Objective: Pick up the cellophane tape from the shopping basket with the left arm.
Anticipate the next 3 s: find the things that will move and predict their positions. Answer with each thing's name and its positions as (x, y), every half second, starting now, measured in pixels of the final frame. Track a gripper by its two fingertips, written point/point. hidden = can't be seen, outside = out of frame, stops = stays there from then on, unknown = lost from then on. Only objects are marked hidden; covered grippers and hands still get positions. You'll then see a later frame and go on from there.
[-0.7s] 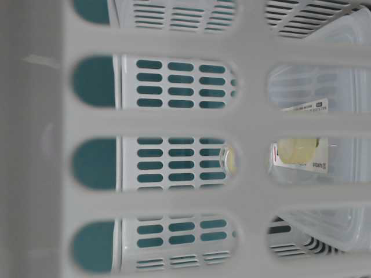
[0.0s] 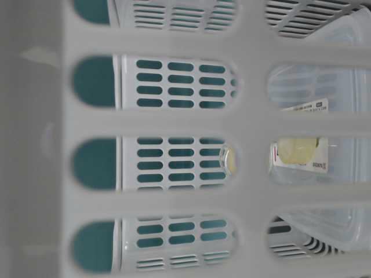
yellowish cellophane tape roll: (297, 145) (297, 145) (297, 145) (297, 145) (286, 145) (268, 146) (249, 147)
black robot gripper: outside outside (144, 164)/(142, 158) (225, 151)/(221, 142) (256, 151)/(248, 141) (252, 149)/(244, 139) (247, 147)/(240, 138)

